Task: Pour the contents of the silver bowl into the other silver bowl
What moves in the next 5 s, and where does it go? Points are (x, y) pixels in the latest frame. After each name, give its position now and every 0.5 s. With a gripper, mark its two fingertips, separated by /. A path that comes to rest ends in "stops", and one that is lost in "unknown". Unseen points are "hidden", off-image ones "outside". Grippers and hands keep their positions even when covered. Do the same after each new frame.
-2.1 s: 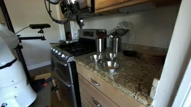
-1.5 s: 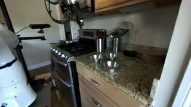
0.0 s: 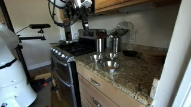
gripper: (89, 30)/(88, 34) (88, 40)/(90, 41) (92, 45)/(95, 44) (93, 45)/(96, 45) (96, 54)/(100, 52) (103, 65)/(105, 60) (105, 70)/(107, 64) (109, 70)/(110, 64) (110, 72)/(111, 66) (111, 75)/(112, 69) (111, 76)/(113, 69)

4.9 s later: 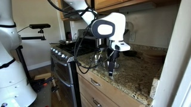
large silver bowl: (111, 67) (111, 67) (113, 67) (115, 66) (116, 64) (115, 62) (112, 58) (110, 54) (110, 52) (110, 49) (110, 49)
gripper: (111, 76)/(112, 69) (113, 76)/(114, 70) (114, 75)/(114, 73) (116, 72)/(116, 72) (118, 69)/(118, 69) (116, 66)/(116, 66) (114, 62)/(114, 62) (113, 55)/(113, 54) (113, 53)/(113, 53) (115, 50)/(115, 50) (114, 49)/(114, 49)

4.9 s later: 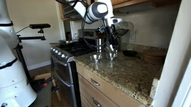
gripper: (115, 49)/(114, 49) (115, 51)/(115, 51) (118, 51)/(117, 51) (119, 50)/(118, 50) (119, 50)/(119, 50) (120, 49)/(120, 49) (118, 49)/(117, 49) (118, 49)/(117, 49) (117, 47)/(117, 48) (117, 47)/(117, 47) (118, 46)/(117, 46)

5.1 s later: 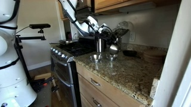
large silver bowl: (114, 49) (114, 49) (114, 48) (114, 48) (113, 48) (113, 48) (113, 48) (117, 47) (121, 45) (123, 48) (122, 55)
gripper: (118, 45)/(117, 46) (117, 45)/(117, 45) (117, 44)/(117, 45) (117, 44)/(117, 45) (115, 43)/(115, 44) (115, 43)/(115, 43) (114, 43)/(114, 44) (117, 43)/(117, 43) (123, 41)/(123, 41) (123, 46)/(123, 46) (121, 55)/(121, 55)

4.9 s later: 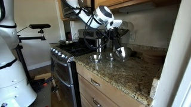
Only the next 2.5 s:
large silver bowl: (122, 54) (117, 59) (113, 61) (112, 62) stops
gripper: (122, 54)/(122, 54) (116, 61)/(117, 61) (112, 64)/(112, 64) (111, 64)/(111, 64) (109, 67)/(111, 65) (110, 66)/(112, 62)

